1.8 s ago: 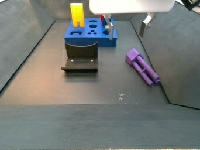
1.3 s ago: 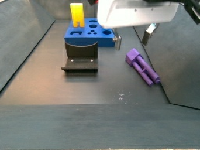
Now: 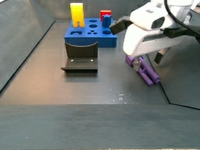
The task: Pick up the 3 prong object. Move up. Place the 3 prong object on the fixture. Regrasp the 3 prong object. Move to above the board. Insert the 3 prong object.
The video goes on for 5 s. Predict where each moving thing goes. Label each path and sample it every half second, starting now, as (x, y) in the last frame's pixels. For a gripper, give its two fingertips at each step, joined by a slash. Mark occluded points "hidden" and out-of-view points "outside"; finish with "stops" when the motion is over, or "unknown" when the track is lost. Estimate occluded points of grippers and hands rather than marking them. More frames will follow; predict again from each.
purple three-prong object: (142, 67) (142, 67) (142, 67) (142, 67) (142, 67) (140, 67) (138, 67) (138, 62) (140, 52) (144, 40) (149, 26)
gripper: (137, 69)/(155, 63) (138, 71)/(155, 65) (133, 70)/(152, 65) (129, 73)/(150, 69) (129, 76)/(149, 72) (135, 73)/(143, 72) (133, 73)/(142, 71) (134, 67)/(143, 66) (136, 58)/(145, 57) (138, 47)/(148, 46) (142, 32)/(153, 32)

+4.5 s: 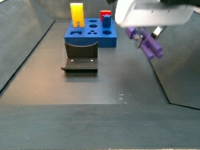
purple three-prong object: (144, 40) (149, 26) (139, 18) (130, 10) (116, 6) (104, 6) (93, 7) (82, 8) (82, 22) (82, 37) (81, 45)
gripper: (138, 47)/(148, 46) (142, 32)/(153, 32) (136, 20)/(149, 21) (121, 15)/(134, 17) (108, 13)/(121, 14) (97, 14)/(109, 15) (86, 14)/(98, 15) (76, 14)/(88, 14) (75, 26)/(87, 26) (76, 46)/(86, 46) (69, 50)/(91, 50)

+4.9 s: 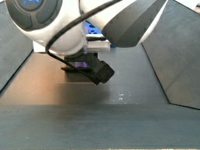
gripper: (70, 52)/(91, 51) (66, 37)/(90, 37) (64, 22)/(89, 22) outside outside outside outside outside outside outside (69, 21)/(93, 20)

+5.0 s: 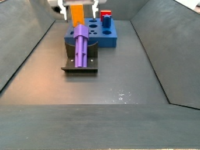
purple three-prong object: (81, 45) (81, 45) (81, 44) (80, 24) (79, 9) hidden hidden hidden hidden hidden hidden
gripper: (69, 21)/(93, 20) (70, 36)/(93, 35) (77, 39)/(87, 38) (76, 22)/(86, 21) (74, 1)/outside outside outside outside outside outside outside

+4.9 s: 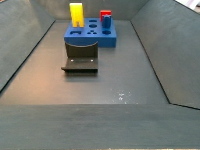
purple three-prong object: hidden hidden hidden (95, 1) (94, 1) (91, 3) (91, 8) (90, 11) (90, 14) (91, 14) (92, 17)
gripper: outside outside outside outside outside outside outside (91, 5)/(93, 8) (91, 6)/(94, 9) (93, 5)/(96, 9) (92, 10)/(97, 13)

